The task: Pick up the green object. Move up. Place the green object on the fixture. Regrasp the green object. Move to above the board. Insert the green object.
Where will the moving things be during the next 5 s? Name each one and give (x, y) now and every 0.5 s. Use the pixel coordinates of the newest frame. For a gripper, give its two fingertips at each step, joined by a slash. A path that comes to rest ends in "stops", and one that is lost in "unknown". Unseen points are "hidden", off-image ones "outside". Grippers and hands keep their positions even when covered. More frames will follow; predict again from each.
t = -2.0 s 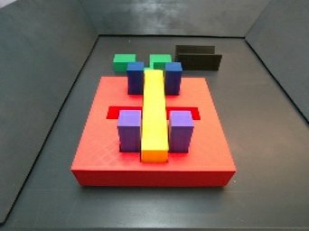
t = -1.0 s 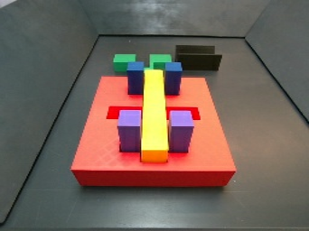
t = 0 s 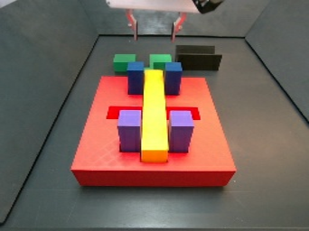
gripper: (171, 39)/(137, 38) (167, 52)/(133, 50) (159, 58)/(127, 57) (160, 63)/(128, 62) (155, 68)/(123, 66) (155, 74)/(124, 72) stops

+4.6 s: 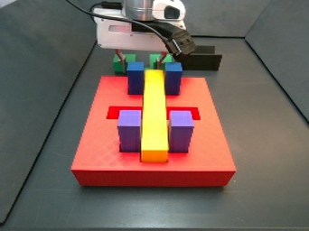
green arch-shaped block: (142, 66) (142, 66) (142, 66) (142, 66) (141, 65) (141, 59) (141, 52) (151, 39) (164, 27) (178, 23) (186, 18)
gripper: (156, 72)/(125, 71) (155, 73)/(125, 72) (149, 73)/(130, 72) (149, 71)/(135, 71) (147, 73)/(134, 72) (147, 73)/(134, 73) (147, 57)/(133, 57) (158, 42)/(143, 42) (172, 27)/(157, 26) (186, 22)/(171, 21) (196, 13)/(181, 13)

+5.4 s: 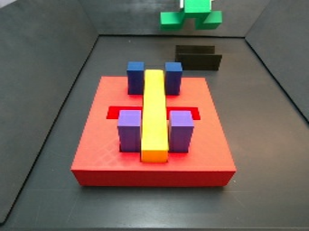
green arch-shaped block: (193, 15) (199, 26) (205, 38) (208, 42) (208, 44) (207, 47) (206, 49) stops
gripper: (201, 10)/(187, 9) (210, 19)/(195, 19) (216, 32)/(202, 32) (220, 38)/(206, 38) (218, 35)/(204, 35) (217, 38)/(203, 38) (215, 41)/(202, 41) (224, 34)/(194, 35) (232, 24)/(201, 23) (235, 30)/(204, 26) (236, 33)/(206, 28)

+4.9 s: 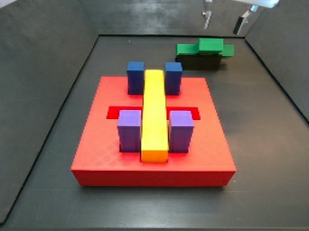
gripper: (236, 32)/(206, 27) (237, 31)/(206, 26) (242, 38)/(210, 36) (244, 31)/(209, 34) (244, 25)/(208, 29) (244, 21)/(207, 24) (241, 20)/(207, 24) (235, 19)/(202, 21) (225, 29)/(194, 28) (219, 39)/(188, 34) (230, 39)/(199, 32)

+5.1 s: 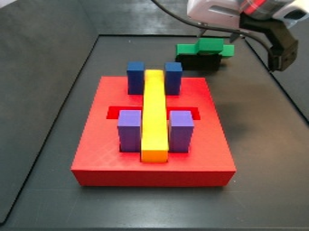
gripper: (231, 39)/(200, 34) (232, 44)/(201, 40) (233, 47)/(202, 44) (231, 45)/(201, 42) (231, 44)/(201, 41) (231, 43)/(199, 40) (228, 44)/(197, 41) (224, 46)/(193, 43) (223, 48)/(192, 45) (214, 47)/(201, 46) (215, 47)/(202, 46)

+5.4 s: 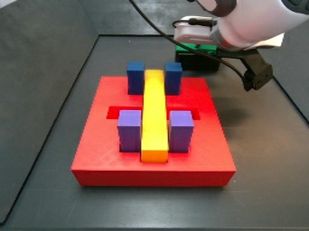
green arch-shaped block: (206, 46) (214, 22) hidden hidden hidden hidden (154, 1) (150, 2) (168, 6) (177, 19) (178, 35)
gripper: (216, 45)/(202, 44) (224, 25)/(209, 24) outside outside outside outside outside outside outside outside (193, 2)/(164, 3)

